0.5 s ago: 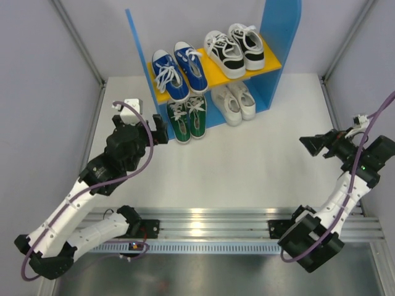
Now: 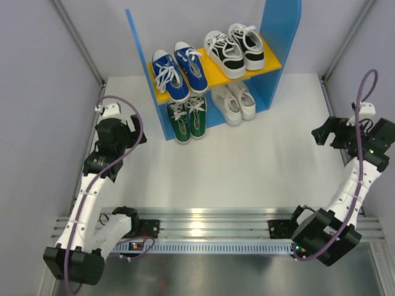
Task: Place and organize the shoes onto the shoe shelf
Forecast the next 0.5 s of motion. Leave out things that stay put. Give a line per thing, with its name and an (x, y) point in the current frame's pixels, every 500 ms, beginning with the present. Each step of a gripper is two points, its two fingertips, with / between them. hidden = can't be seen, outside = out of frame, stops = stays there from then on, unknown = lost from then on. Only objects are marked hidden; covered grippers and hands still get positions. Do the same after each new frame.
robot's left gripper: (120, 137)/(142, 131) (112, 158)/(128, 144)
robot's right gripper: (313, 131)/(335, 132) (317, 133)/(344, 136)

